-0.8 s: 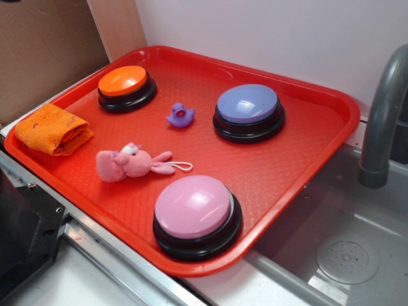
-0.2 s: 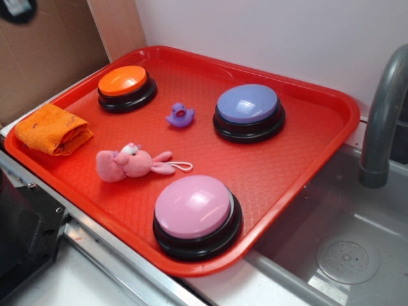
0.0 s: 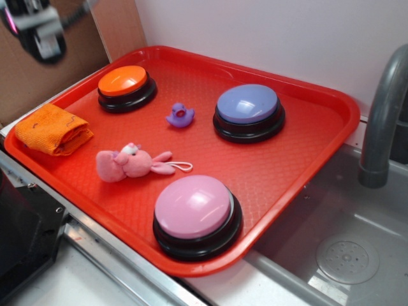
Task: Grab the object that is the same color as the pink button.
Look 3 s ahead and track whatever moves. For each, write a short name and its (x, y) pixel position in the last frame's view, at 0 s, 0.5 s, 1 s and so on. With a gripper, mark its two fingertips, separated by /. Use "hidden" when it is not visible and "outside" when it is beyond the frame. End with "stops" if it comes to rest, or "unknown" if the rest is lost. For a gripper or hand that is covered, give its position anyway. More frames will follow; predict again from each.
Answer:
pink plush bunny: (131, 164) (131, 164) (131, 164) (131, 164) (124, 164) (77, 82) (48, 32)
robot's right gripper: (35, 43)/(59, 61) (88, 112)/(89, 140) (104, 137)/(106, 169) (118, 155)/(121, 188) (118, 167)/(120, 190) (90, 116)/(97, 129) outside/(28, 1)

